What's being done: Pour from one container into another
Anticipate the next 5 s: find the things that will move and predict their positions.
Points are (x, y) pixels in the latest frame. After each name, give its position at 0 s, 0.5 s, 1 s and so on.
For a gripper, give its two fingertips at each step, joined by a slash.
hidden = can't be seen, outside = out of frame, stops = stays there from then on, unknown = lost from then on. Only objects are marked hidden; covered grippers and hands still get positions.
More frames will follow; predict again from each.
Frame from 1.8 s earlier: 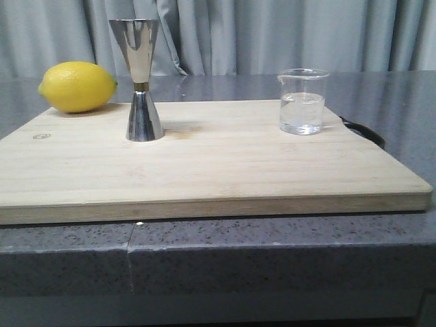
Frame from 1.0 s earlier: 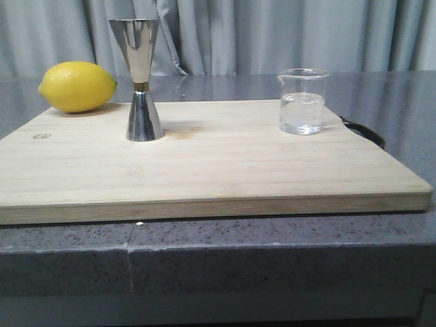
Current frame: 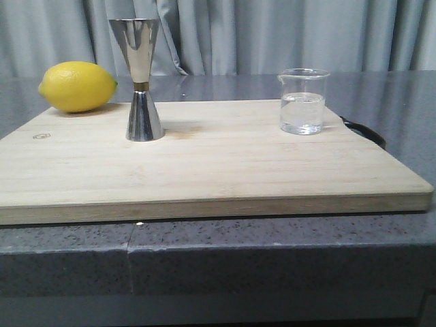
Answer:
steel double-cone jigger: (139, 80) (139, 80) (139, 80) (139, 80) (139, 80) (139, 80) (139, 80) (139, 80) (139, 78) (144, 65) (153, 44)
robot's left gripper: outside outside outside outside outside (36, 32)/(57, 24) (119, 48)/(132, 44) (150, 64)/(162, 64) (159, 66)/(166, 67) (160, 63)/(165, 63) (181, 28)/(186, 28)

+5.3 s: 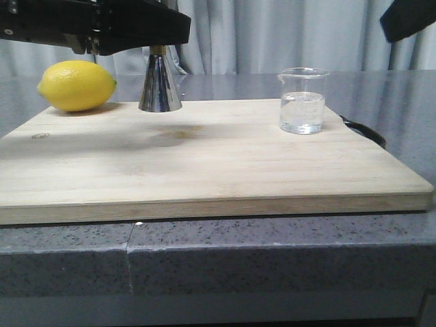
robot's right gripper: (389, 28)/outside (325, 86)/(369, 85) (299, 93)/(348, 84) (296, 99)/(344, 95) (274, 115)/(315, 108) (277, 111)/(305, 106) (291, 65)/(321, 59) outside outside outside outside

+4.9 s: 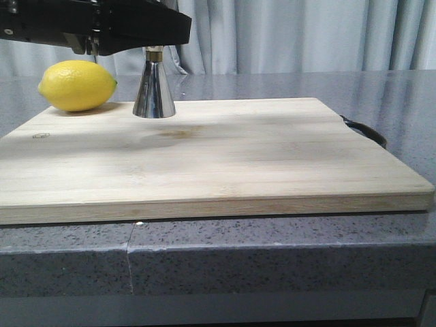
small clear glass beaker: hidden hidden hidden hidden hidden hidden hidden hidden hidden (338, 28) (306, 67)
robot's right gripper: outside outside outside outside outside outside outside outside outside (313, 37)/(344, 35) (284, 78)/(312, 74)

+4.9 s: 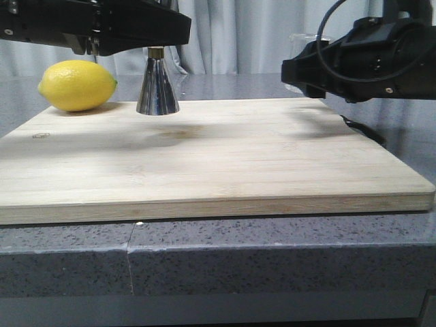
steel double-cone jigger: (155, 46) (155, 46) (155, 46) (155, 46) (155, 46) (155, 46) (155, 46) (148, 63) (150, 77) stops
small clear glass beaker: (308, 64) (299, 79) (298, 83) (297, 88) stops
robot's left gripper: (181, 29)/(186, 29) (181, 29)/(186, 29) (181, 29)/(186, 29) (181, 29)/(186, 29) (181, 29)/(186, 29) (181, 29)/(186, 29) (181, 29)/(185, 29) (173, 52)/(178, 54) (175, 65)/(180, 66) (175, 67)/(181, 68) (164, 62)/(177, 63)
robot's right gripper: (289, 73)/(317, 69) (281, 87)/(307, 82) (279, 97)/(306, 92) (279, 109)/(317, 101) (357, 104)/(412, 96) outside outside stops

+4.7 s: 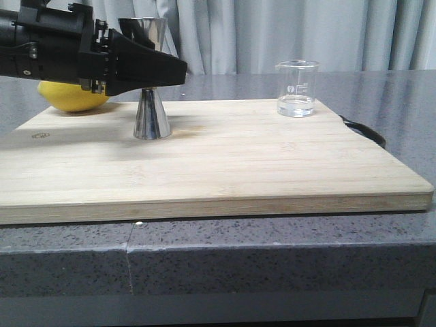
robot's left gripper: (174, 69)/(183, 71) (144, 62)/(156, 64) outside outside stops

